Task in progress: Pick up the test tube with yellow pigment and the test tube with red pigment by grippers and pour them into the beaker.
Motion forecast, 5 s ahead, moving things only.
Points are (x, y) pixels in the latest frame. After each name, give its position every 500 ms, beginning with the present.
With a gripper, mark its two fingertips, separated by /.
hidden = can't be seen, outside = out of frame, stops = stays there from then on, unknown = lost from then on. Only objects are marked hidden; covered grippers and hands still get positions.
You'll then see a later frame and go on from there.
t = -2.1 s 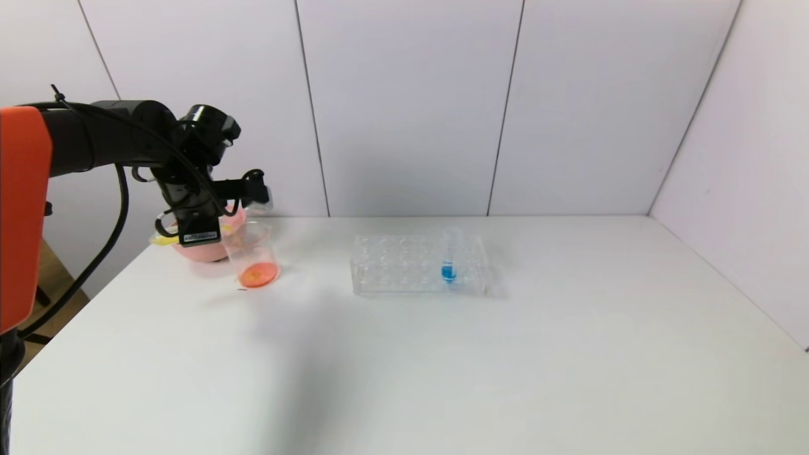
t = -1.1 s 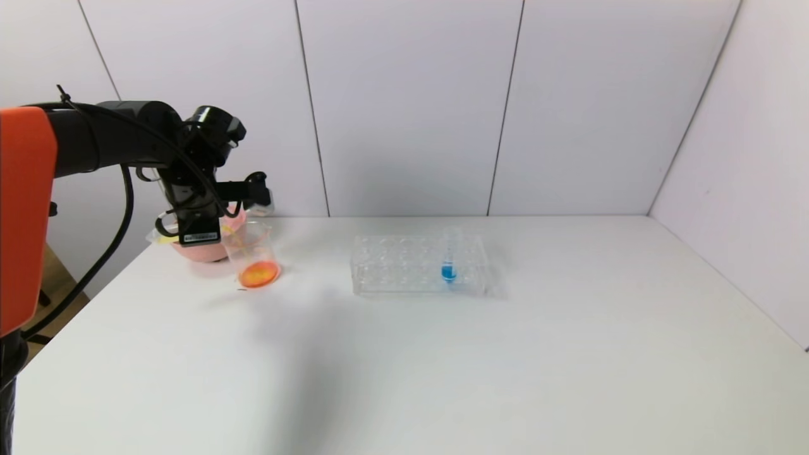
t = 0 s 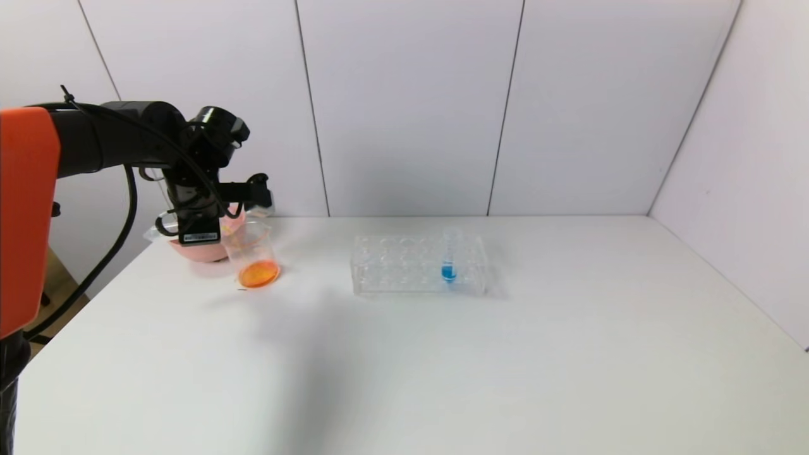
clear test tube with yellow pigment: (197, 230) (198, 229) (198, 228) (198, 225) (197, 222) (195, 212) (199, 188) (187, 155) (180, 145) (187, 174) (191, 196)
robot's left gripper: (201, 221)/(202, 233) (201, 221)/(202, 232) (202, 220)/(203, 231) (200, 217)/(200, 229) (200, 216)/(200, 228) (200, 209)/(202, 221) (204, 186)/(214, 194) (172, 127)/(186, 130) (178, 140)/(192, 140) (183, 168)/(196, 168) (189, 193)/(200, 193)

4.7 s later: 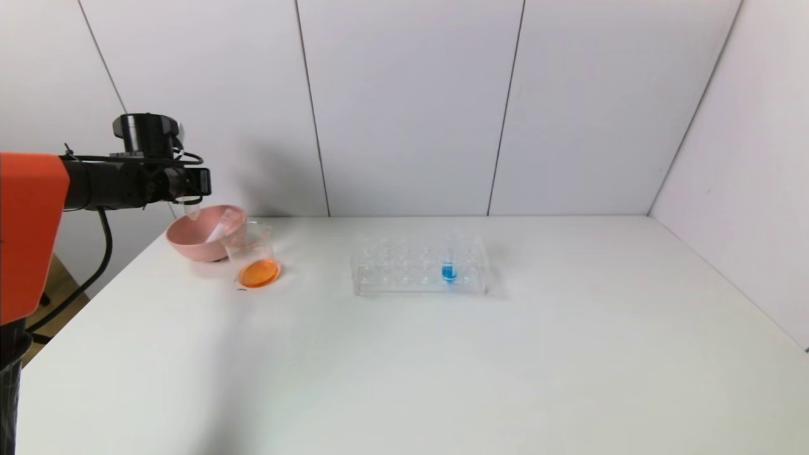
clear test tube with yellow pigment: (187, 188) (194, 202) (195, 203) (198, 213) (203, 217) (207, 220) (211, 224) stops
robot's left gripper: (184, 182)/(196, 182) (192, 197)/(203, 197) (192, 196)/(203, 196) (194, 195)/(205, 194) (192, 194)/(203, 193) (188, 194)/(209, 192) (171, 190)/(220, 186) (142, 161)/(200, 157) (16, 67)/(109, 75) outside outside

